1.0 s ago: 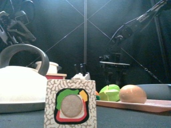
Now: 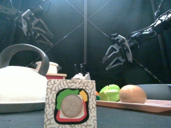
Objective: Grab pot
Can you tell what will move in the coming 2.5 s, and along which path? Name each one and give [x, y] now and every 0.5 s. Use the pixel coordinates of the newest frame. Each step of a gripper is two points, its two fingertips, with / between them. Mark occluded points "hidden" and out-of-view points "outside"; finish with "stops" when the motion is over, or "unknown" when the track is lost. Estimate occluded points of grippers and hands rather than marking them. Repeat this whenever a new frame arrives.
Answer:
white toy pot: [46, 68] [46, 68] [46, 68] [47, 67] [47, 65] [48, 64]
left gripper: [53, 37]/[52, 45] [53, 53]/[46, 57] [54, 63]/[42, 65] [53, 65]/[42, 66] [52, 62]/[46, 63] [52, 60]/[49, 60]
right gripper: [103, 63]/[106, 69] [106, 60]/[109, 67] [108, 60]/[111, 67] [109, 61]/[112, 68] stops

